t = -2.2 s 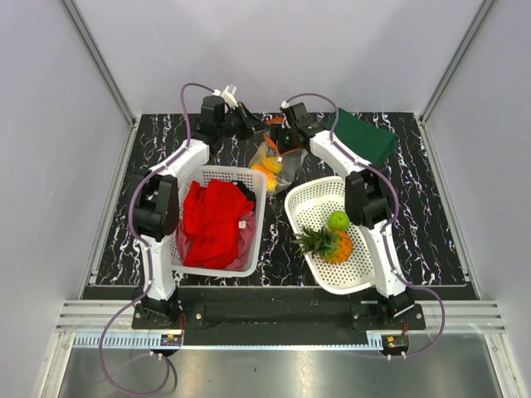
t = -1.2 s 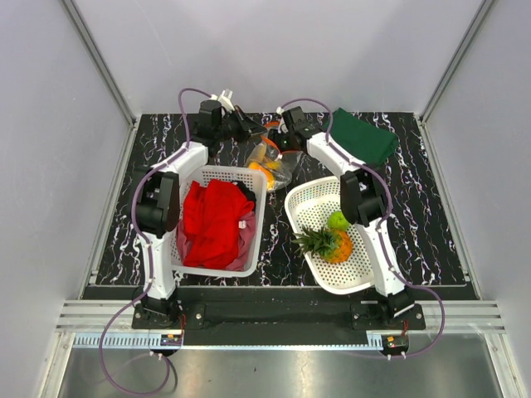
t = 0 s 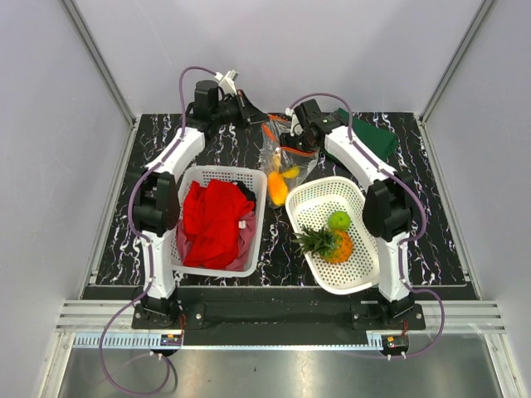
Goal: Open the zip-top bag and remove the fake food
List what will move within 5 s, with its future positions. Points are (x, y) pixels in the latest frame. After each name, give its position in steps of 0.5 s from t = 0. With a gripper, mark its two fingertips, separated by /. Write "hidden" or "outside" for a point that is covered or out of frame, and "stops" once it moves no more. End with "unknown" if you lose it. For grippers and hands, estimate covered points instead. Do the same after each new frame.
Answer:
clear zip-top bag with orange seal: (285, 161) (282, 161) (283, 163) (285, 163) (285, 163) (285, 163) (289, 158) (292, 155) (299, 147) (295, 145) (291, 144)
yellow fake mango: (287, 171) (283, 163) (283, 175) (285, 176) (285, 178) (283, 179) (290, 157) (290, 155) (296, 159) (334, 193) (354, 224)
orange fake papaya: (277, 188) (266, 179) (270, 186) (271, 188) (272, 189) (271, 190) (275, 173) (279, 169) (300, 170) (296, 169) (294, 170)
robot's left gripper: (268, 117)/(268, 117) (276, 129)/(276, 129) (275, 129)/(275, 129) (273, 122)/(273, 122) (274, 123)/(274, 123) (273, 124)/(273, 124) (279, 138)/(279, 138) (282, 141)/(282, 141) (273, 134)/(273, 134) (269, 130)/(269, 130) (266, 129)/(266, 129)
robot's right gripper: (283, 172)/(296, 171) (276, 162)/(288, 163) (278, 178)/(289, 180) (282, 173)/(293, 174) (278, 179)/(290, 181) (282, 178)/(289, 180) (285, 155)/(295, 157) (286, 154)/(295, 158) (293, 168)/(303, 172) (334, 203)/(346, 205) (340, 222)/(363, 225)

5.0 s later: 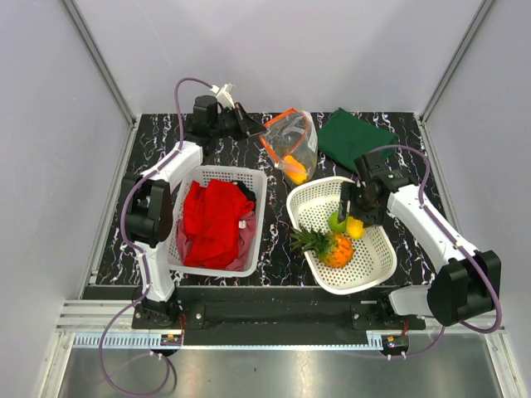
clear zip-top bag with orange seal: (291, 144) (291, 144) (290, 150) (290, 152) (288, 155) (278, 160) (278, 162) (285, 158) stops
yellow fake mango: (354, 225) (362, 243) (360, 246) (362, 246) stops
orange fake papaya: (294, 170) (291, 171) (290, 171) (290, 171) (287, 175) (269, 182) (261, 177) (269, 174) stops
robot's left gripper: (266, 129)/(266, 129) (267, 126)/(267, 126) (267, 128)/(267, 128) (268, 128)/(268, 128) (270, 126)/(270, 126) (271, 123)/(271, 123) (273, 126)/(273, 126) (287, 120)/(287, 120) (291, 122)/(291, 122) (266, 129)/(277, 123) (253, 148)/(254, 148)
robot's right gripper: (340, 221)/(363, 225) (308, 145)/(329, 146) (275, 129)/(280, 129) (283, 153)/(287, 153) (287, 164)/(292, 163) (281, 174)/(291, 173) (268, 184)/(280, 185) (277, 165)/(289, 167) (280, 166)/(290, 168) (276, 165)/(287, 169) (275, 165)/(286, 169)

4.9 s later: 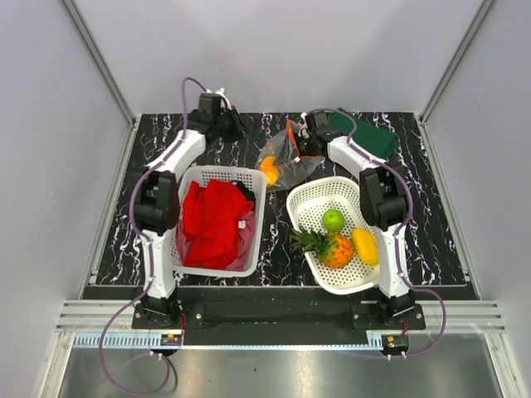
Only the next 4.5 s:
clear zip-top bag with orange seal: (287, 159) (291, 159) (290, 159) (291, 160) (294, 160) (288, 158) (282, 158) (263, 146) (248, 139) (255, 135)
orange fake papaya: (269, 170) (275, 176) (275, 175) (278, 175) (279, 173) (285, 163) (303, 146) (333, 165) (350, 218) (347, 221)
green fake lime: (333, 220) (333, 220) (333, 220) (333, 220) (333, 220) (333, 220) (333, 220) (333, 220) (330, 219) (322, 216)
robot's left gripper: (248, 136)/(251, 135) (264, 167)/(265, 167) (266, 165)/(267, 165) (248, 165)/(263, 160) (268, 155)/(280, 153) (272, 156)/(272, 156) (268, 157)/(268, 157) (243, 148)/(243, 148) (205, 143)/(227, 135) (230, 152)/(255, 151)
robot's right gripper: (275, 165)/(286, 169) (274, 164)/(285, 169) (272, 166)/(283, 172) (277, 166)/(285, 170) (278, 166)/(286, 169) (284, 152)/(292, 156) (299, 139)/(309, 140) (334, 153)/(346, 154) (348, 208)/(360, 208) (334, 202)/(362, 202)

